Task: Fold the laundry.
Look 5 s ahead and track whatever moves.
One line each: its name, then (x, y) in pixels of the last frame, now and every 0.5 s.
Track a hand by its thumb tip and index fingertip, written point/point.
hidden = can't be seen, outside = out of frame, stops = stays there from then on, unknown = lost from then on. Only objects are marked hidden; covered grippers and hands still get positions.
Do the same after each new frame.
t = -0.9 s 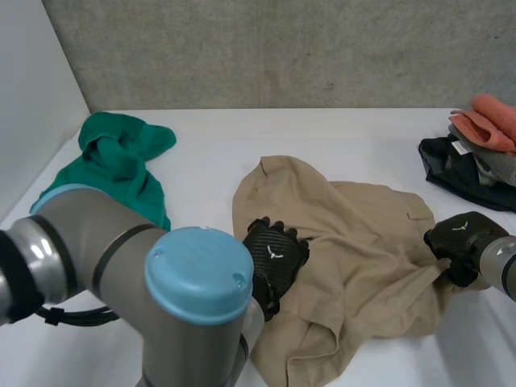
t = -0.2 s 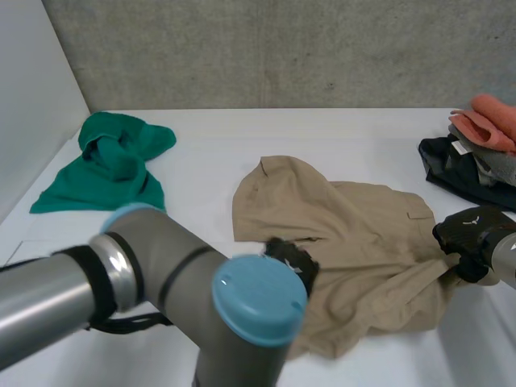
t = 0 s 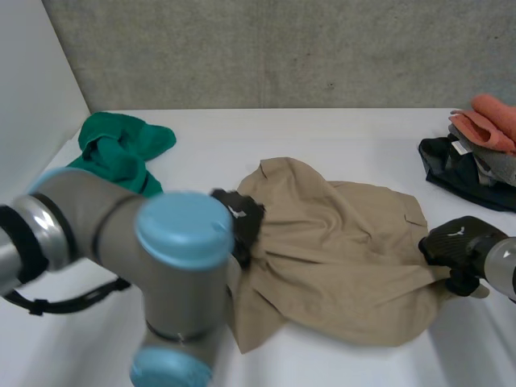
khaki shorts: (332, 255) (305, 164) (293, 184) (293, 188) (298, 182) (302, 186) (301, 141) (296, 57) (288, 128) (290, 238) (292, 261)
left black-gloved robot hand: (247, 263)/(261, 216) (206, 155)/(215, 125) (202, 219)/(209, 186) (200, 260)/(218, 208) (214, 249)/(233, 202) (206, 229)/(223, 196) (188, 169)/(201, 144) (163, 75)/(172, 55) (171, 172)/(180, 148) (180, 289)/(202, 235) (194, 260)/(218, 214)
right black-gloved robot hand: (448, 285)/(427, 256) (415, 175)/(400, 146) (392, 233)/(377, 197) (402, 260)/(380, 217) (397, 242)/(375, 199) (409, 232)/(392, 203) (424, 171)/(410, 149) (438, 66)/(426, 47) (418, 156)/(403, 137) (415, 284)/(396, 265) (425, 306)/(404, 289)

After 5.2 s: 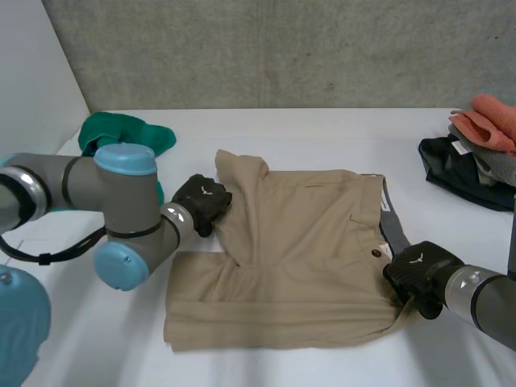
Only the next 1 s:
left black-gloved robot hand: (208, 232)/(227, 207) (193, 223)/(207, 186) (185, 336)/(213, 277)
right black-gloved robot hand: (421, 309)/(400, 294) (421, 308)/(401, 292) (423, 302)/(403, 284)

